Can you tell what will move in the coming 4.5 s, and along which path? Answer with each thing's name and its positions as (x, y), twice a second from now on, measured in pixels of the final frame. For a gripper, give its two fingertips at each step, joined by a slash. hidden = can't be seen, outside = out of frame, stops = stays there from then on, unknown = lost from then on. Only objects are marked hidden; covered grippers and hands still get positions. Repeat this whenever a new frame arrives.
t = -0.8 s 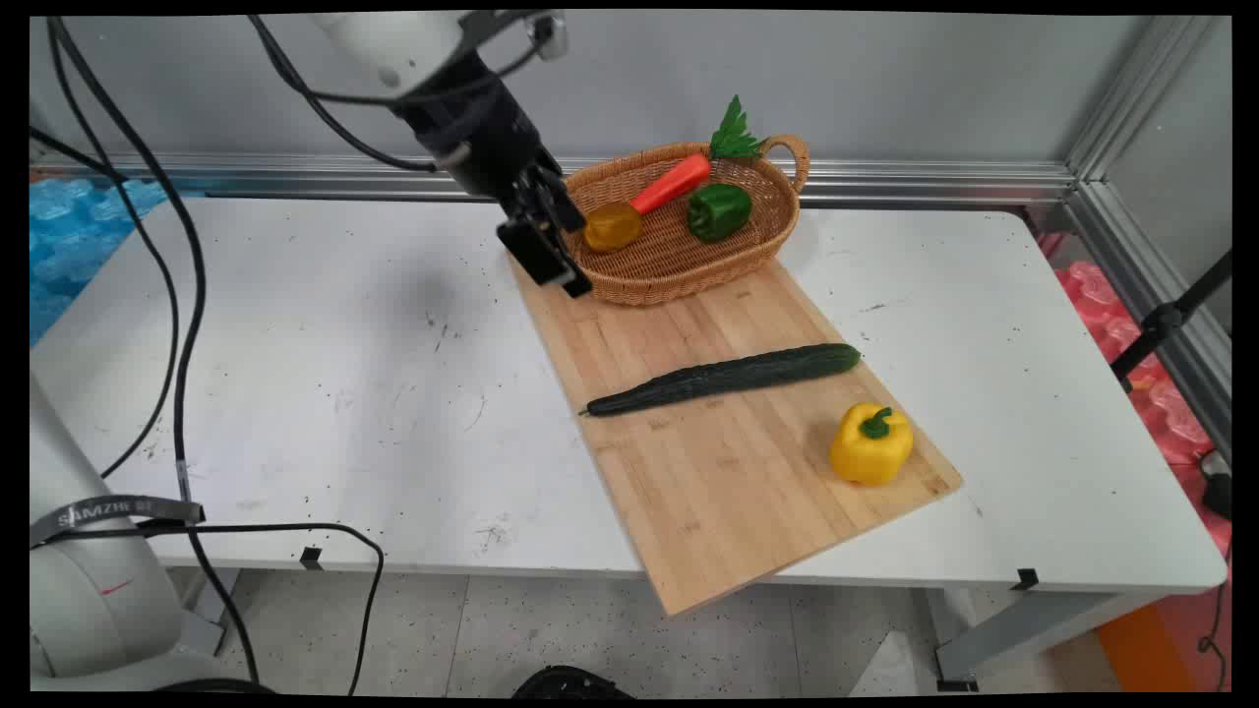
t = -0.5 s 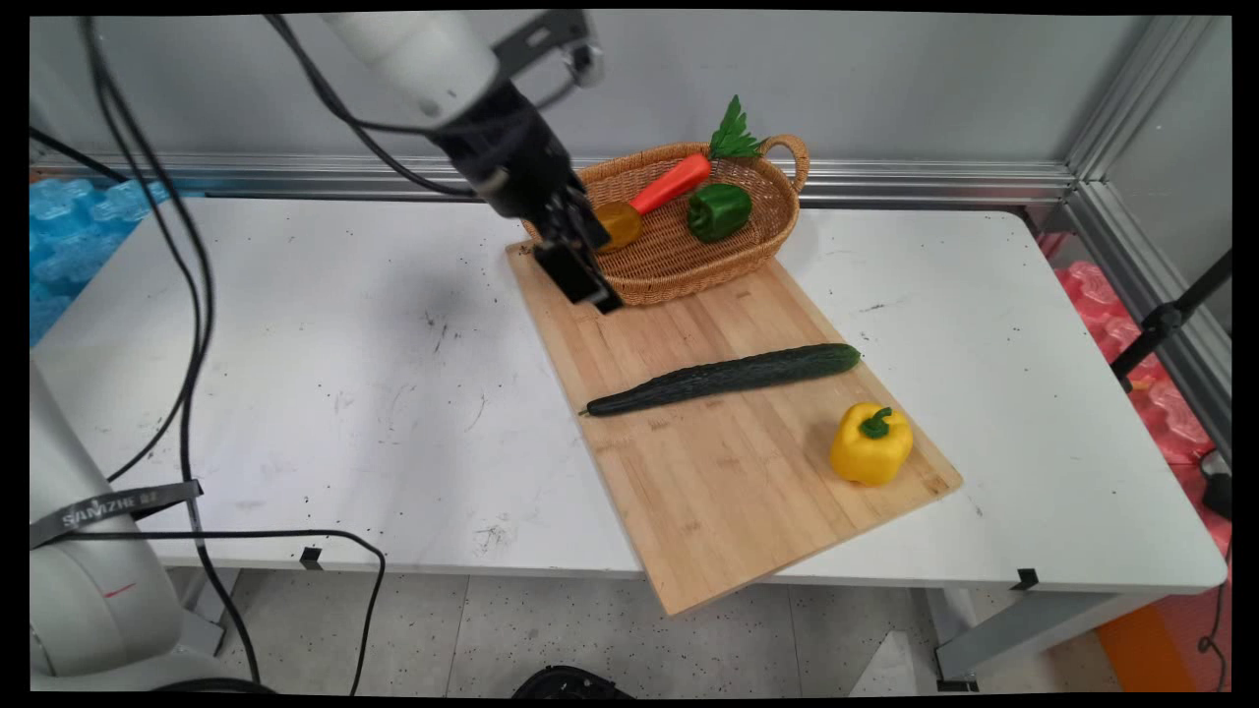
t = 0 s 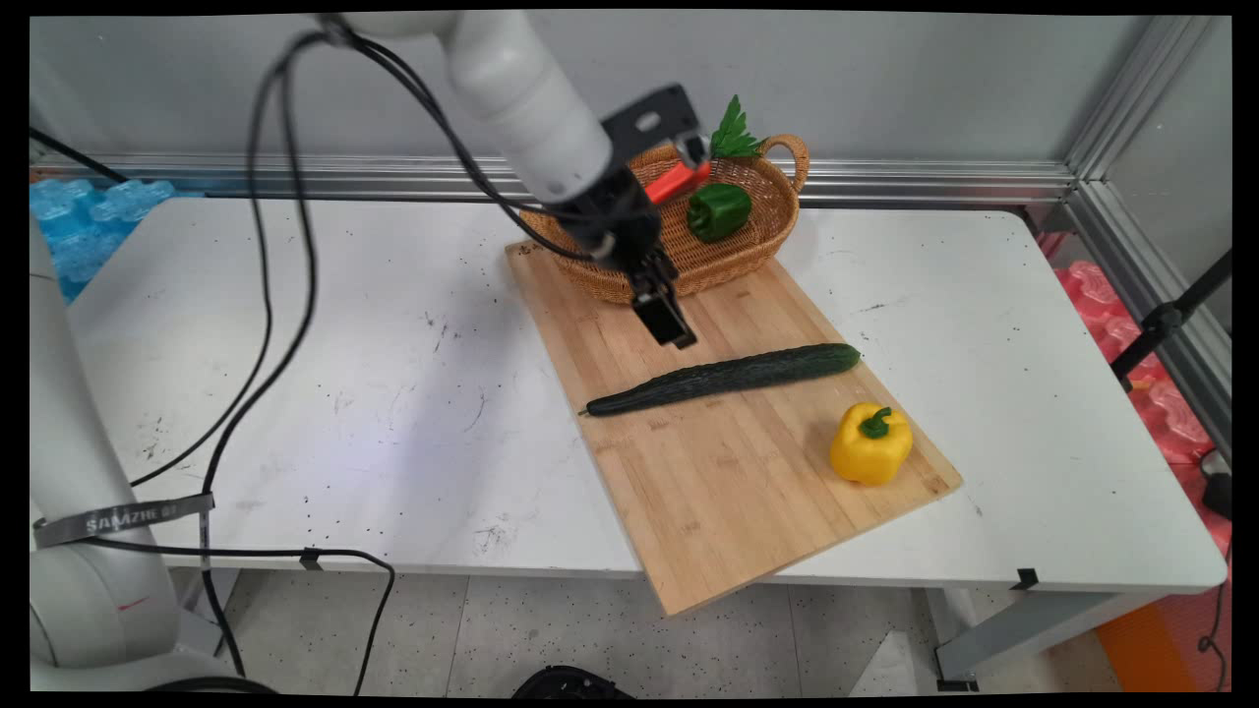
long green cucumber: (722, 376) (722, 376) (722, 376) (722, 373) (721, 365) (711, 338) (680, 272) (643, 202) (629, 170) (645, 189)
black robot gripper: (685, 344)/(669, 277) (703, 369)/(687, 305) (721, 393)/(706, 333) (732, 404)/(718, 351) (727, 388)/(717, 347) (715, 357)/(707, 323) (685, 292)/(677, 257) (651, 220)/(643, 186) (639, 188)/(632, 155) (655, 205)/(649, 173)

